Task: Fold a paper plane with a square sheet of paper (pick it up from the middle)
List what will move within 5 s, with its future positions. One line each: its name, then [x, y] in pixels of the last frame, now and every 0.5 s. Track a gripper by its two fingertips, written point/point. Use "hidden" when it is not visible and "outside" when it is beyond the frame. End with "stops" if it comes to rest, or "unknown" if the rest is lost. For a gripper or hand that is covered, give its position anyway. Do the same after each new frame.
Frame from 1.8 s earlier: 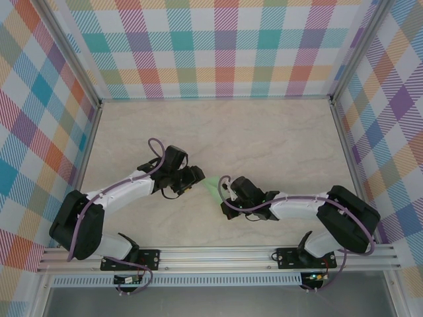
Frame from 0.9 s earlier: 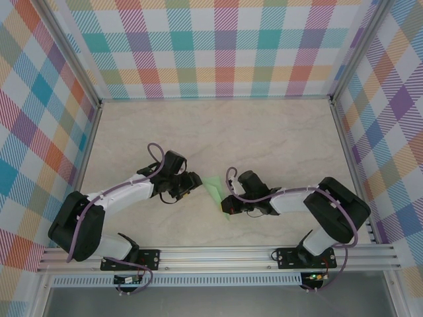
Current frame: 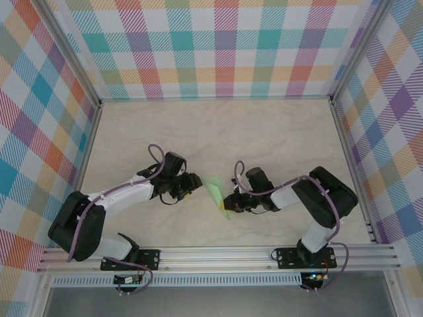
robot's left gripper: [191, 191]/[199, 185] [192, 191]/[200, 185] [194, 190]/[201, 185] [200, 190]/[207, 186] [205, 187]/[211, 183] [208, 187]/[215, 184] [211, 188]/[218, 184] [216, 187]/[223, 184] [217, 191]/[223, 187] stops

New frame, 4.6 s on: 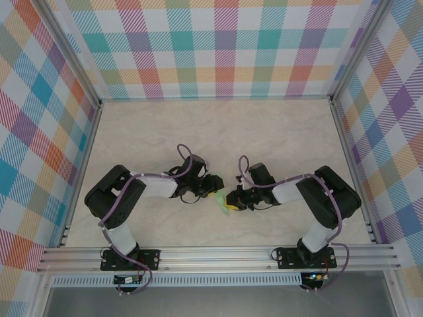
robot's right gripper: [224, 205]/[225, 205] [224, 205]/[225, 206] [224, 208]/[224, 208] [225, 211]/[228, 212] [223, 210]/[228, 211] [224, 211]/[225, 211] [224, 212]/[225, 213] [225, 214]/[227, 215] [226, 216]/[228, 216] [223, 203]/[224, 204] [215, 203]/[216, 203]

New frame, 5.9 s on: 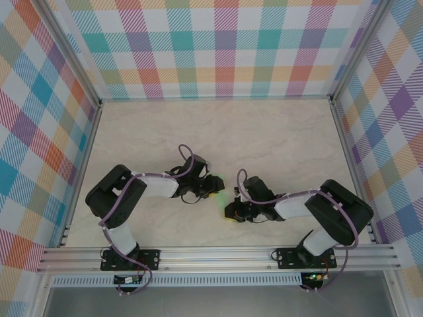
robot's left gripper: [218, 192]/[224, 189] [218, 192]/[224, 189] [218, 192]/[224, 189] [218, 192]/[225, 188] [212, 185]/[220, 182] [215, 194]/[222, 192] [213, 194]/[221, 192] [203, 185]/[210, 182] [197, 173]/[205, 170] [215, 193]/[222, 191] [217, 196]/[223, 194]
robot's right gripper: [223, 216]/[224, 217] [223, 204]/[224, 204] [215, 200]/[217, 201] [219, 205]/[219, 206] [222, 211]/[222, 211] stops

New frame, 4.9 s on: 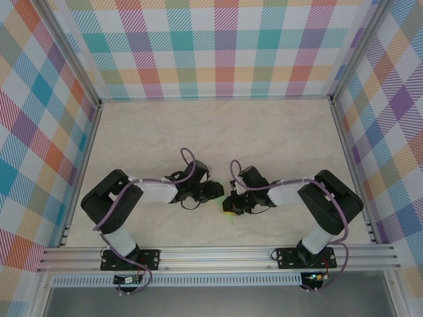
robot's left gripper: [217, 196]/[223, 194] [217, 196]/[223, 194] [217, 196]/[223, 194] [217, 196]/[223, 193] [215, 194]/[222, 191] [203, 182]/[210, 179] [206, 175]/[213, 172] [219, 196]/[225, 194] [219, 196]/[225, 193] [211, 185]/[226, 181] [202, 190]/[219, 185]
robot's right gripper: [222, 211]/[223, 212] [231, 224]/[232, 225] [228, 210]/[230, 211] [220, 207]/[222, 208] [222, 210]/[223, 210] [222, 210]/[222, 210] [221, 210]/[222, 210] [222, 210]/[223, 211] [228, 223]/[230, 223] [244, 215]/[251, 217] [243, 208]/[251, 209]

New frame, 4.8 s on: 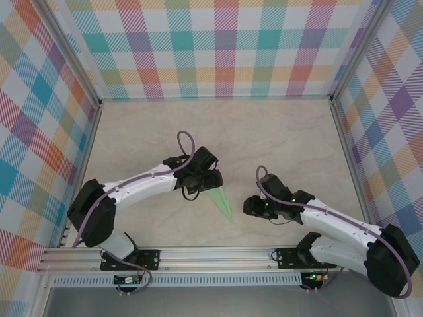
green folded paper plane: [218, 195] [218, 195] [218, 195] [217, 195] [216, 195] [214, 196] [212, 196] [217, 185] [224, 170] stops
robot's left gripper: [200, 187]/[218, 183] [203, 192]/[218, 188] [197, 197]/[205, 195] [195, 200]/[202, 198] [194, 199]/[202, 197] [188, 197]/[198, 193] [186, 198]/[196, 194] [176, 195]/[186, 190] [166, 198]/[176, 193] [164, 201]/[174, 195] [164, 201]/[174, 195]
robot's right gripper: [245, 209]/[254, 211] [237, 205]/[246, 207] [225, 202]/[235, 204] [219, 202]/[230, 204] [218, 202]/[224, 203] [215, 204]/[221, 204] [215, 206]/[218, 206] [218, 187]/[219, 187] [224, 177]/[225, 176] [223, 180]/[229, 180] [223, 179]/[229, 179]

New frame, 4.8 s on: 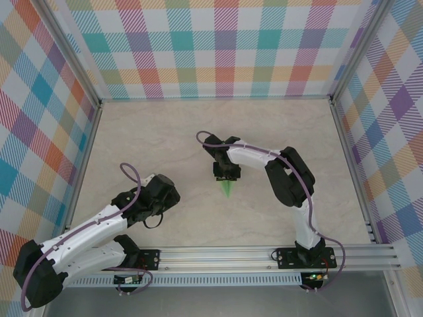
robot's left gripper: [165, 201]/[174, 195] [164, 201]/[174, 195] [163, 198]/[176, 192] [152, 193]/[170, 186] [150, 193]/[170, 185] [152, 194]/[172, 187] stops
robot's right gripper: [223, 179]/[229, 179] [221, 179]/[229, 179] [220, 165]/[235, 165] [269, 156]/[288, 159] [234, 173]/[248, 177] [221, 174]/[233, 176] [219, 176]/[225, 175] [223, 170]/[226, 170] [223, 171]/[228, 171] [222, 172]/[233, 171] [219, 171]/[234, 169]

